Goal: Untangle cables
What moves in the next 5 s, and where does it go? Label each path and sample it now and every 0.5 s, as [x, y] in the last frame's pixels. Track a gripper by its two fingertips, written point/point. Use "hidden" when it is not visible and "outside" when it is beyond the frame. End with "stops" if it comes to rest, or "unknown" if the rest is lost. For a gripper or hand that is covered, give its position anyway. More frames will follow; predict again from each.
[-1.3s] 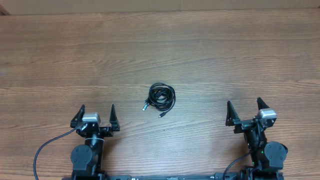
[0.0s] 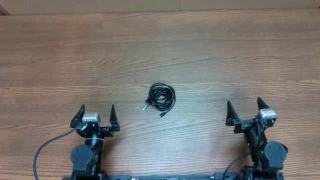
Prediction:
robot's left gripper: [85, 106]/[112, 105] [85, 106]/[112, 105] [85, 106]/[112, 105] [91, 105]/[117, 105] [86, 96]/[115, 106] [80, 83]/[117, 99] [103, 63]/[132, 83] [96, 72]/[125, 75] [121, 82]/[144, 76] [135, 79]/[158, 76] [139, 83]/[160, 81]

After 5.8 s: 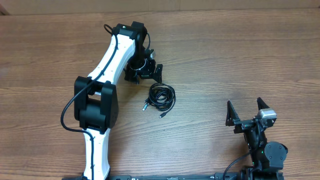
robot's left gripper: [140, 83]/[161, 82] [141, 85]/[163, 85] [144, 86]/[165, 86] [144, 84]/[166, 84] [145, 83]/[166, 84] [145, 83]/[166, 84] [145, 83]/[166, 83] [146, 81]/[167, 81] stops

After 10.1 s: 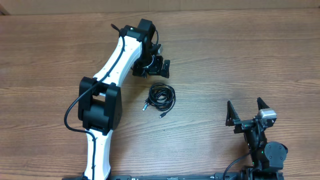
tangled black cable bundle: [162, 98] [162, 98] [162, 98] [162, 98] [162, 98] [162, 98] [162, 98] [162, 98] [165, 98] [165, 96] [168, 95]
robot's left gripper: [147, 76]/[168, 77] [147, 79]/[168, 78] [145, 83]/[166, 81] [140, 85]/[157, 85] [148, 91]/[159, 92] [144, 93]/[163, 91] [143, 93]/[164, 91] [148, 92]/[160, 91] [153, 92]/[154, 92] [156, 85]/[156, 85] [163, 81]/[163, 81]
robot's right gripper: [230, 102]/[257, 98] [231, 102]/[257, 98] [231, 102]/[257, 98] [231, 102]/[257, 98] [217, 110]/[237, 99] [221, 130]/[242, 112] [224, 105]/[245, 105] [203, 90]/[217, 98] [176, 89]/[192, 97] [174, 82]/[189, 92] [172, 83]/[188, 92]

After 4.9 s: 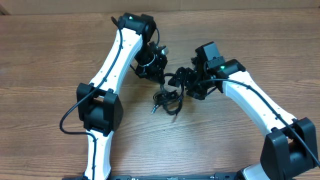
tangled black cable bundle: [168, 96] [167, 92] [161, 87] [142, 84] [126, 88] [159, 86] [132, 86] [141, 96] [151, 96] [156, 96] [157, 94]
robot's left gripper: [163, 83]/[164, 83] [163, 77]/[163, 77] [145, 67]/[145, 67] [112, 57]/[112, 57] [126, 55]/[126, 55] [144, 53]/[144, 52] [146, 54]/[146, 54] [139, 58]/[139, 58] [141, 57]/[141, 57] [136, 59]/[136, 59] [104, 63]/[104, 63]
robot's right gripper: [171, 84]/[187, 92] [176, 86]/[187, 92] [177, 91]/[177, 91] [197, 82]/[198, 82] [180, 78]/[200, 87] [161, 77]/[181, 82] [146, 78]/[166, 83] [141, 76]/[159, 82] [137, 74]/[152, 80] [147, 79]/[147, 79] [192, 79]/[192, 79]

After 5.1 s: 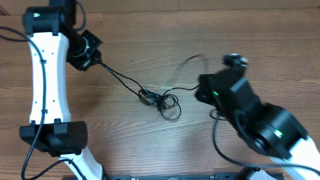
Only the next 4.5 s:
tangled black cable bundle: [157, 93] [149, 96] [146, 63] [115, 88] [84, 79] [138, 73] [146, 77] [156, 79] [155, 81] [153, 81]
robot's left gripper: [100, 62]/[100, 62] [92, 52]/[92, 52] outside [28, 27]/[29, 27] [42, 21]/[42, 21] [109, 13]/[109, 13] [120, 17]/[120, 17] [138, 24]/[138, 24] stops
robot's right gripper: [204, 79]/[204, 79] [241, 85]/[241, 85] [246, 95]/[246, 95] [276, 102]/[276, 102] [260, 86]/[263, 89] [202, 76]/[223, 84] [156, 86]/[176, 84] [146, 78]/[166, 78] [150, 78]/[163, 79] [149, 75]/[162, 77]

